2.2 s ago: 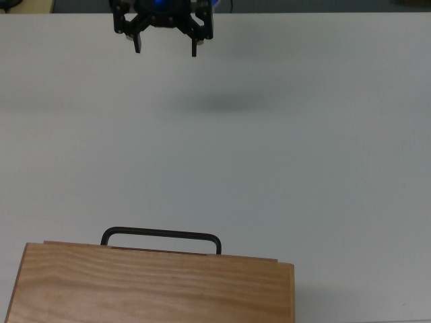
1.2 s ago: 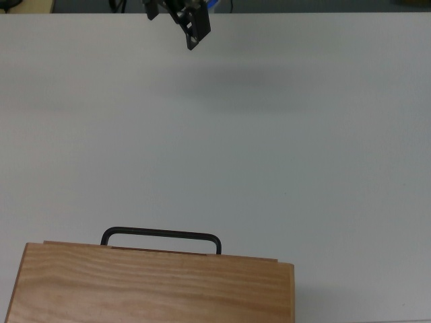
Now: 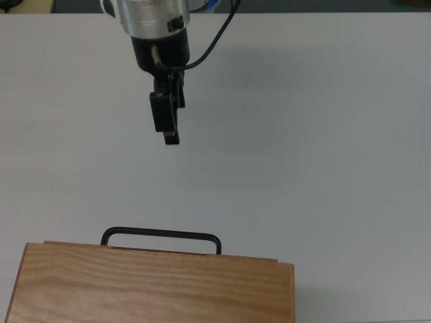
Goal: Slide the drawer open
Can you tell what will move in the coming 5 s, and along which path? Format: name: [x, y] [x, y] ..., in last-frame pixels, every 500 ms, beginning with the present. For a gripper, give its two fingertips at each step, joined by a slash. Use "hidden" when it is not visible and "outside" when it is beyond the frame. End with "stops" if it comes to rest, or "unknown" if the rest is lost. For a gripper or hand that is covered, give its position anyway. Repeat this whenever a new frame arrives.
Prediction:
wooden drawer with black handle: [154, 322] [154, 322] [154, 322] [154, 322] [154, 322] [155, 320] [157, 309] [161, 286] [164, 260] [168, 234] [172, 206]
gripper: [179, 109]/[172, 142] [162, 171]/[152, 194] [159, 209]/[149, 223] [156, 228]/[150, 234] [156, 240]/[154, 242] [157, 239]/[155, 241] [161, 220]/[159, 222] [165, 192]/[164, 194] [168, 167]/[167, 170] [170, 146]/[169, 150] [176, 123]/[175, 128]

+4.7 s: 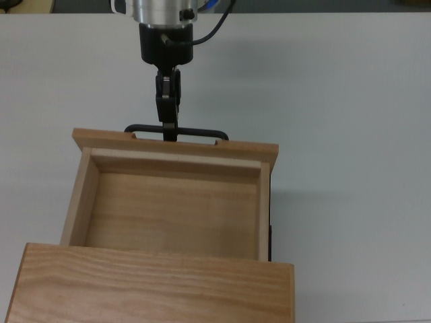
wooden drawer with black handle: [169, 224] [173, 197] [175, 181] stops
gripper: [171, 137]/[171, 141] [176, 114]/[175, 119] [174, 86]/[173, 91] [176, 55]/[176, 59] [175, 26]/[182, 51] [164, 15]/[196, 46] [158, 19]/[201, 41] [155, 22]/[203, 36] [156, 26]/[204, 39] [164, 33]/[211, 37] [164, 33]/[212, 37]

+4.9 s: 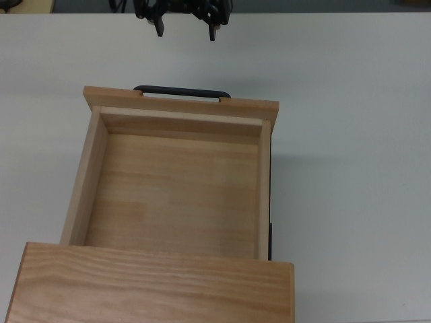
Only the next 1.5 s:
gripper: [164, 33]/[212, 37] [164, 33]/[212, 37] [142, 32]/[190, 35] [142, 35]/[190, 38]

